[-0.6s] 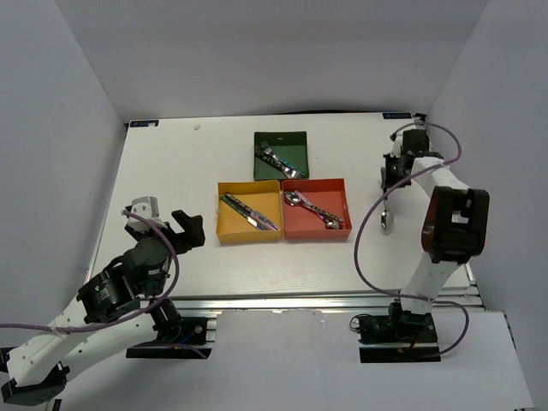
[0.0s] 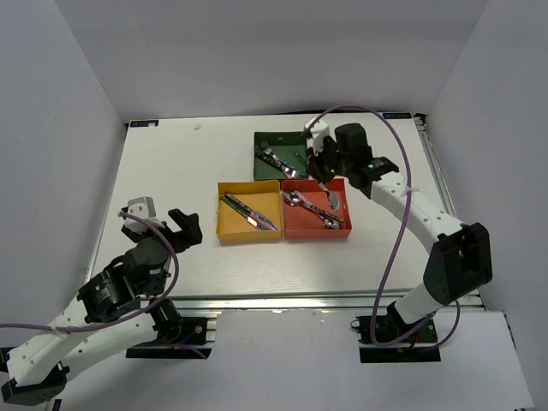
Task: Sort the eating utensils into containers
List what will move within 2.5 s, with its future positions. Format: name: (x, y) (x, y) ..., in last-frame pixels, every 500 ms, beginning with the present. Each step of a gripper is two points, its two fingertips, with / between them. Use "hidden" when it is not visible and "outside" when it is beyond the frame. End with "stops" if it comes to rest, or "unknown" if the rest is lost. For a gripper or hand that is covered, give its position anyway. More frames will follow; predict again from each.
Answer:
green-handled metal spoon: (319, 182) (320, 198) (313, 210) stops
robot's left gripper: (166, 221)/(196, 214) (166, 222)/(197, 214) (165, 222)/(196, 213) (154, 211)/(185, 196) (105, 225)/(130, 202) (109, 223)/(134, 200)
robot's right gripper: (309, 170)/(310, 169) (307, 183)/(309, 182) (307, 184)/(326, 166) (355, 199)/(385, 196) (391, 213)/(425, 215) (385, 221)/(418, 223)

